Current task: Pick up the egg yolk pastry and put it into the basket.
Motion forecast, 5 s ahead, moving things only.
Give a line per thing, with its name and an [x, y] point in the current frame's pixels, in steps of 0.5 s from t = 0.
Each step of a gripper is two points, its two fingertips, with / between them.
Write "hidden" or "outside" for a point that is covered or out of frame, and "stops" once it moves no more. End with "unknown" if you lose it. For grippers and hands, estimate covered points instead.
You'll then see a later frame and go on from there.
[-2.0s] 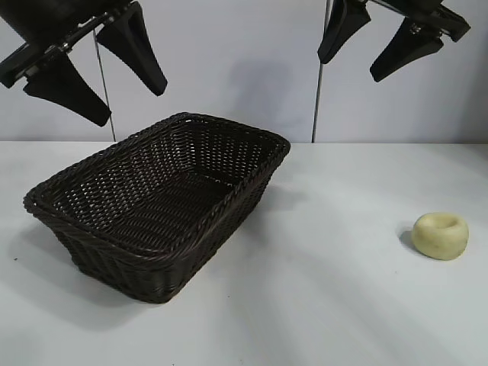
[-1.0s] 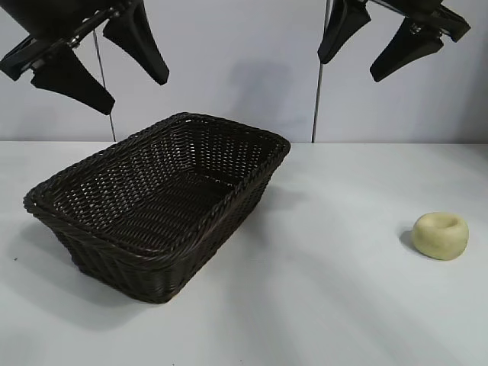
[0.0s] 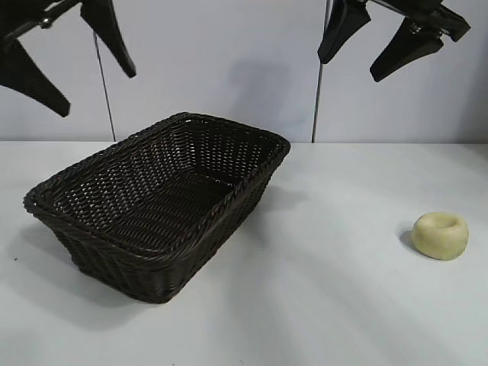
dark wicker basket: [157, 204] [157, 204] [157, 204] [157, 204] [157, 204] [157, 204] [157, 204] [170, 201] [172, 192] [190, 171] [213, 170]
robot's left gripper: [90, 119]/[135, 95] [57, 115]/[113, 91] [45, 204]/[100, 173] [51, 233]/[99, 196] [64, 252]/[109, 217] [76, 280]/[116, 247] [72, 279]/[113, 247] [90, 274]/[100, 265] [78, 251]/[85, 244] [78, 214]/[87, 208] [105, 191]/[113, 187]

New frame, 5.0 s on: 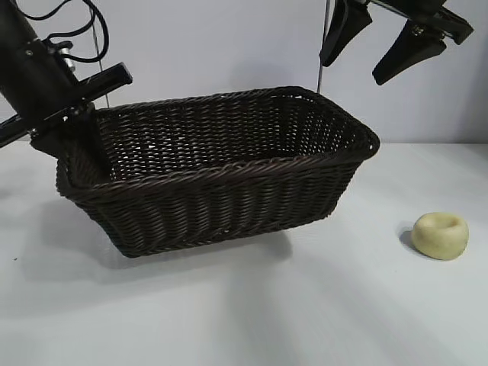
dark wicker basket: [215, 170] [216, 181] [235, 210] [238, 218] stops
robot's left gripper: [107, 190]/[115, 187] [117, 183]/[124, 181] [136, 204]/[143, 202] [144, 219]/[150, 217] [133, 222]/[165, 213] [119, 170]/[154, 162] [105, 100]/[142, 88] [136, 86]/[172, 63] [136, 93]/[172, 70] [136, 92]/[172, 70] [133, 94]/[168, 72]
robot's right gripper: [330, 76]/[365, 89] [330, 76]/[365, 89] [330, 76]/[365, 89] [330, 76]/[365, 89] [330, 76]/[365, 89] [330, 76]/[365, 89] [330, 77]/[365, 90] [330, 77]/[365, 90] [330, 77]/[365, 90] [330, 77]/[365, 90] [339, 87]/[375, 99]

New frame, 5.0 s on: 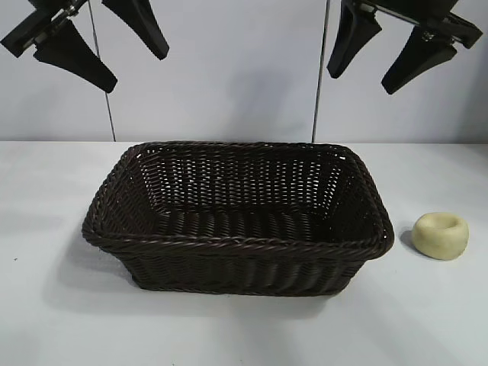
yellow egg yolk pastry: [440, 236] [440, 236] [440, 236] [440, 236] [440, 236] [441, 234] [444, 193] [449, 106] [348, 113] [290, 169] [276, 195]
robot's right gripper: [339, 87]/[375, 99] [403, 100]/[443, 107] [457, 110]/outside [440, 172]/[481, 180] [425, 227]/[465, 236] [434, 248]/[452, 252] [442, 212]/[444, 212] [447, 117]/[449, 117] [346, 125]/[347, 125] [280, 179]/[281, 180] [265, 199]/[283, 202]

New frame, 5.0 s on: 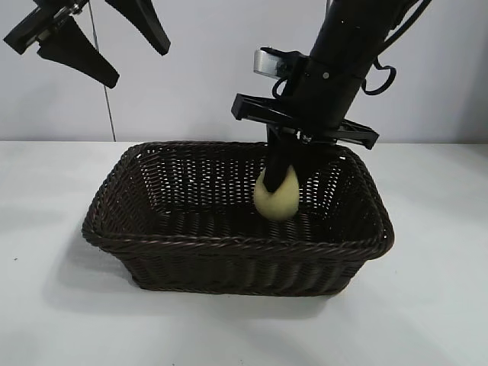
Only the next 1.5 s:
yellow egg yolk pastry: [276, 193] [270, 220] [269, 225] [269, 225]
robot's right gripper: [268, 199]/[282, 201] [252, 160]/[293, 169] [273, 100]/[316, 111] [317, 88]/[357, 102]

